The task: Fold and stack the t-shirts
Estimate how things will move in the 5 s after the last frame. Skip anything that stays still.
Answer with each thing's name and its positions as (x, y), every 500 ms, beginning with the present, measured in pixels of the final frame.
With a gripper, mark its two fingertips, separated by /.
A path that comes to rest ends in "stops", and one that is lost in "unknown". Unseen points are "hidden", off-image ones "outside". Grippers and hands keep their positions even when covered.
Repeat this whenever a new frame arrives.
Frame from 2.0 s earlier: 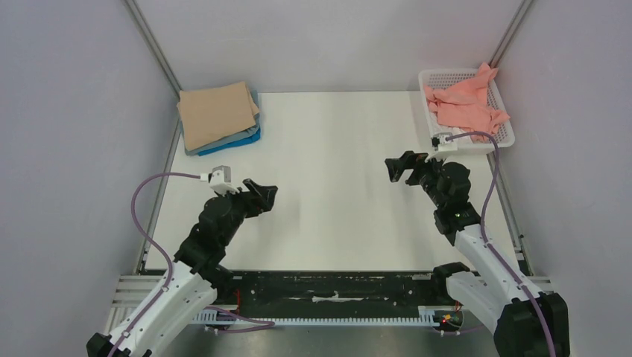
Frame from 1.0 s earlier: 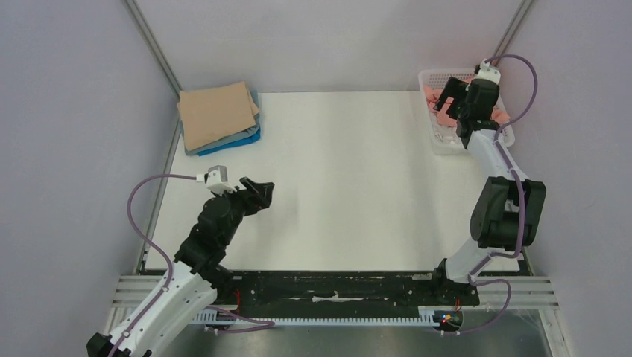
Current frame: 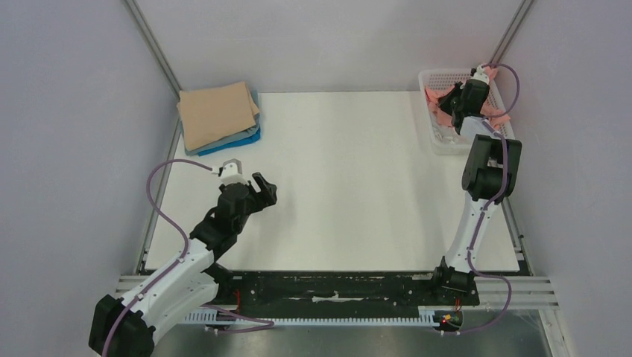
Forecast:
salmon pink t-shirt: (466, 103) (463, 97) (402, 101) (341, 151) (333, 192) (337, 197) stops
robot's left gripper: (253, 192)/(274, 185) (253, 192)/(274, 185) (253, 191)/(274, 184) (251, 194)/(271, 185) (263, 210)/(281, 200) (289, 224)/(306, 217) (294, 219)/(309, 215) (284, 211)/(299, 206) (297, 213)/(309, 210) (308, 212)/(315, 211) (302, 197)/(302, 197)
robot's right gripper: (442, 99)/(443, 100) (472, 50)/(473, 50) (410, 27)/(410, 26) (363, 56)/(364, 56) (384, 189)/(409, 189) (412, 191)/(440, 199) (413, 192)/(441, 201) (413, 192)/(441, 201) (413, 192)/(441, 201) (413, 193)/(441, 202) (403, 195)/(431, 199)

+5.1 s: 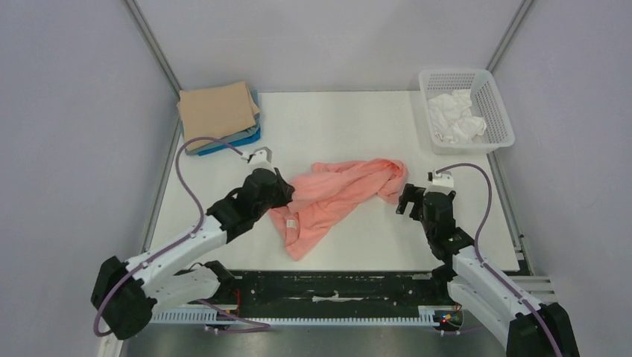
salmon pink t-shirt: (334, 197) (315, 199) (305, 202) (302, 197) (269, 166) (294, 182) (311, 190) (338, 200) (340, 200) (333, 203) (326, 207)
robot's left gripper: (292, 188)/(292, 188) (250, 184)/(250, 184) (251, 188)/(251, 188) (244, 168)/(244, 168) (163, 119)/(163, 119) (116, 93)/(116, 93) (266, 71)/(277, 69) (272, 126)/(294, 123) (311, 191)/(331, 191) (286, 205)/(306, 199) (273, 207)/(293, 199)
robot's right gripper: (400, 197)/(428, 201) (387, 196)/(413, 197) (367, 176)/(385, 177) (382, 164)/(383, 164) (429, 123)/(430, 122) (487, 121)/(488, 120) (406, 130)/(408, 130) (388, 140)/(417, 142) (375, 166)/(401, 165) (369, 175)/(394, 172) (350, 168)/(374, 164)

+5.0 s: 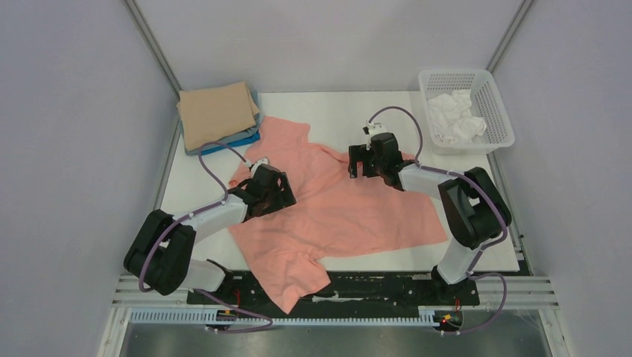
salmon pink t-shirt: (326, 207) (329, 205) (329, 205) (329, 205) (329, 204) (329, 204) (332, 197) (336, 183) (337, 169) stops
robot's left gripper: (272, 207)/(293, 199) (270, 207)/(291, 199) (268, 208)/(290, 200) (276, 206)/(297, 199) (273, 206)/(294, 198) (267, 186)/(289, 177) (280, 180)/(300, 171) (296, 149)/(315, 140) (300, 141)/(318, 131) (285, 195)/(309, 189) (250, 245)/(271, 237)
robot's right gripper: (350, 168)/(374, 164) (365, 132)/(391, 131) (372, 134)/(399, 132) (351, 156)/(374, 151) (360, 117)/(383, 115) (359, 157)/(384, 152) (381, 179)/(407, 179) (391, 165)/(416, 168) (389, 162)/(415, 163) (397, 182)/(425, 185) (403, 186)/(431, 191)

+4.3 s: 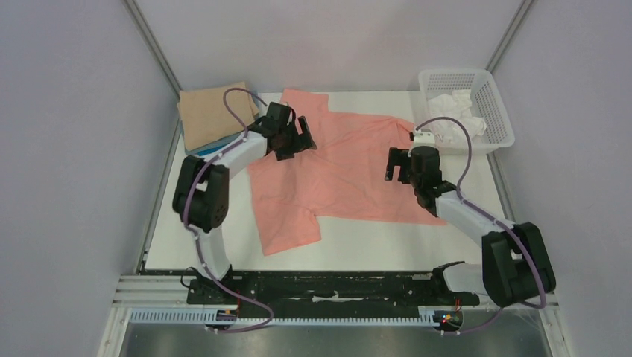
robot's left gripper: (296, 156)/(316, 148) (256, 228)/(281, 220) (257, 249)/(272, 243) (270, 247)/(270, 247) (278, 233)/(278, 233) (278, 231)/(278, 231) (278, 231)/(278, 231) (277, 230)/(277, 230) (273, 237)/(273, 237) (266, 241)/(266, 241) (268, 241)/(268, 241)
robot's right gripper: (389, 166)/(416, 167) (402, 186)/(430, 191) (403, 188)/(431, 194) (403, 190)/(431, 195) (421, 199)/(448, 211) (428, 213)/(448, 223) (434, 215)/(447, 223) (436, 216)/(436, 216) (432, 224)/(432, 224) stops

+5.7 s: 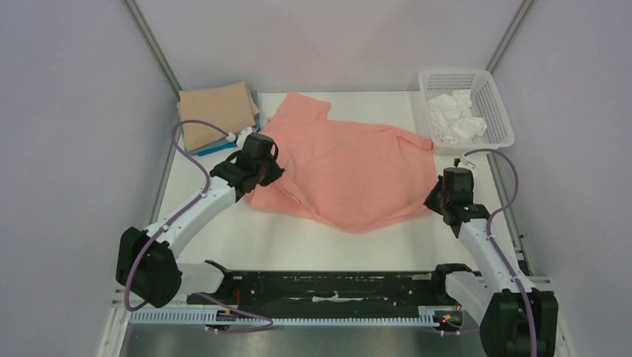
salmon pink t-shirt: (343, 168) (339, 162) (337, 159) (337, 159) (336, 162) (332, 174) (328, 187) (325, 193) stops
robot's left gripper: (280, 171)/(280, 171) (271, 158)/(271, 158) (267, 152)/(267, 152) (261, 158)/(276, 145) (268, 183)/(283, 170) (263, 202)/(278, 189) (254, 228)/(270, 213) (272, 229)/(290, 217) (279, 224)/(297, 213) (281, 219)/(299, 208) (275, 221)/(293, 210)
robot's right gripper: (429, 198)/(429, 198) (430, 187)/(431, 187) (431, 176)/(431, 176) (418, 168)/(445, 178) (377, 191)/(402, 192) (379, 209)/(403, 211) (378, 226)/(400, 226) stops

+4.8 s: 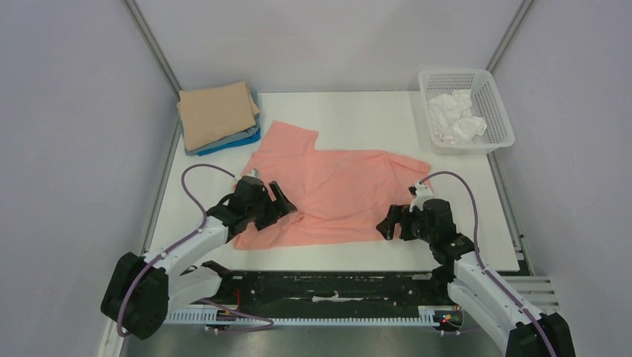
robot's left gripper: (277, 219)/(295, 208) (276, 222)/(295, 211) (280, 214)/(298, 204) (289, 198)/(307, 188) (301, 176)/(320, 168) (271, 199)/(292, 191) (279, 200)/(299, 191) (293, 174)/(312, 165) (285, 164)/(305, 154) (300, 210)/(320, 205) (295, 228)/(315, 224)
robot's right gripper: (377, 227)/(400, 224) (377, 226)/(400, 223) (378, 226)/(402, 223) (380, 226)/(403, 223) (382, 226)/(406, 222) (382, 226)/(406, 223) (382, 225)/(406, 222) (382, 224)/(406, 221) (382, 215)/(406, 213) (377, 218)/(401, 218) (376, 233)/(398, 234)

